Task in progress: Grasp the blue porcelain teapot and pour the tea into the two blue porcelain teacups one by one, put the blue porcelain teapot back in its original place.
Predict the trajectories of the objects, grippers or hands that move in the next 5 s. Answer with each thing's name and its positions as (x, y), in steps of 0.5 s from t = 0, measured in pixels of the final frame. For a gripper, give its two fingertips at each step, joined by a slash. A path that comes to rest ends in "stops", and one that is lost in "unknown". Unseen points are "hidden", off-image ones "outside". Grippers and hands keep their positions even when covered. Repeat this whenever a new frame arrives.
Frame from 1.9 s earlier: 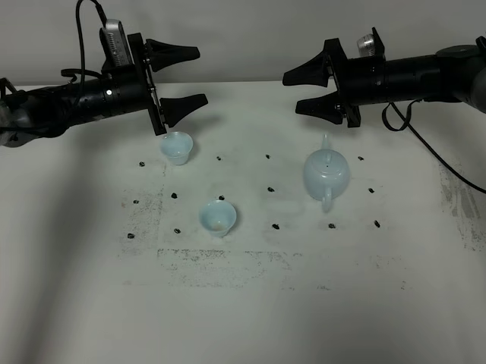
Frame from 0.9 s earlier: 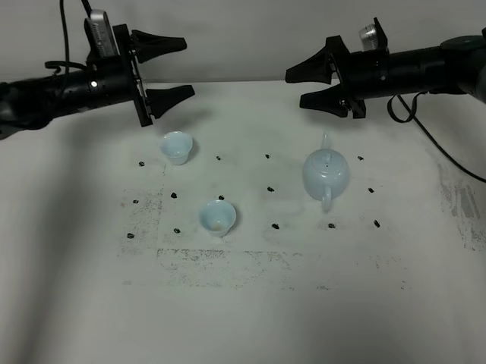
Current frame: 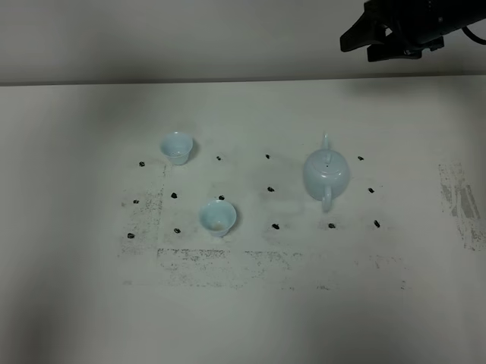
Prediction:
right gripper: (341, 45)/(368, 55) (350, 53)/(380, 60) (353, 44)/(383, 51) (356, 44)/(386, 51) (358, 46)/(390, 52) (335, 28)/(360, 33) (311, 11)/(331, 14) (301, 46)/(326, 46) (310, 147)/(353, 142) (296, 199)/(345, 193) (291, 197)/(338, 192)

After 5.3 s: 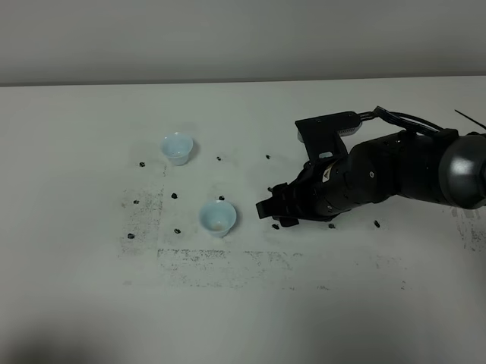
right gripper: (289, 195)/(334, 190) (295, 193)/(341, 190) (304, 197)/(349, 192) (316, 201)/(361, 192) (327, 188)/(372, 176) (327, 186)/(370, 174) (324, 190)/(365, 179) (321, 194)/(360, 184) stops

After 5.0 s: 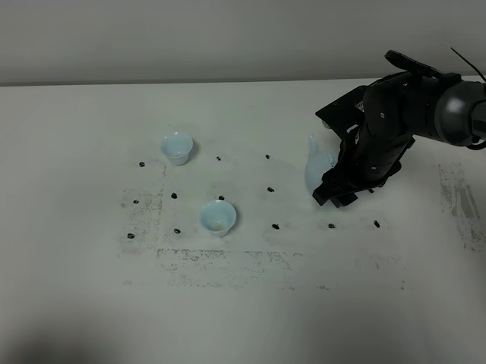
pale blue porcelain teapot: (327, 174) (327, 174) (327, 174) (327, 172) (326, 161) (302, 119) (244, 99) (220, 101) (213, 100) (207, 99) (206, 101)
right gripper: (324, 196)/(362, 186) (330, 195)/(356, 188) (339, 193)/(346, 190) (339, 191)/(346, 188) (339, 179)/(346, 177) (321, 134)/(327, 131) (268, 102)/(272, 98) (246, 96)/(248, 92) (238, 92)/(239, 88) (230, 89)/(232, 85) (228, 89)/(229, 85)

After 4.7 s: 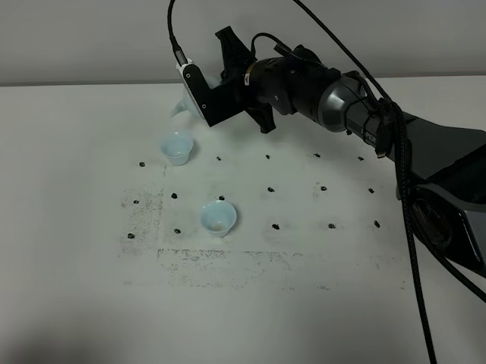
right gripper: (228, 88)/(229, 84) (227, 90)/(229, 86) (226, 92)/(227, 88) (222, 90)/(224, 86) (222, 87)/(223, 83) (222, 84)/(223, 81) (222, 82)/(223, 78) (222, 79)/(222, 76) stops

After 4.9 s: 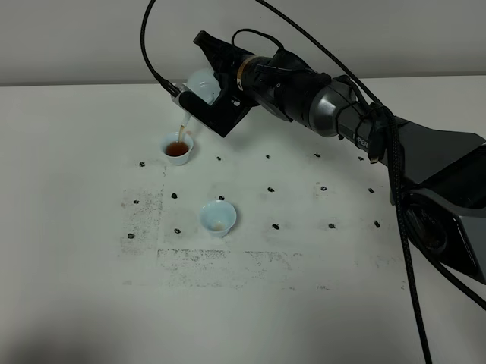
pale blue porcelain teapot: (206, 93) (207, 95) (210, 101) (207, 91) (214, 79) (234, 105) (230, 131) (237, 126) (251, 126) (261, 162) (265, 184)
right gripper: (221, 77)/(222, 73) (222, 78)/(223, 75) (226, 86)/(227, 82) (228, 87)/(231, 83) (235, 90)/(241, 87) (249, 120)/(256, 117) (246, 146)/(252, 143) (254, 141)/(260, 138) (272, 141)/(278, 137) (289, 171)/(293, 166) (294, 186)/(296, 182)

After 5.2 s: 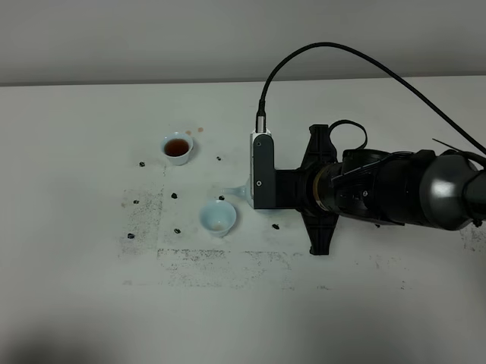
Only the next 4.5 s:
pale blue porcelain teapot: (267, 190) (264, 193) (261, 186) (257, 182) (253, 181) (252, 180) (252, 184) (247, 179) (241, 170) (237, 169)
right gripper: (295, 190)/(297, 185) (292, 189)/(293, 184) (289, 183)/(289, 178) (285, 178)/(286, 173) (280, 174)/(282, 170) (278, 171)/(280, 167) (276, 170)/(277, 165) (270, 163)/(271, 158) (265, 153)/(265, 149) (260, 151)/(260, 146)

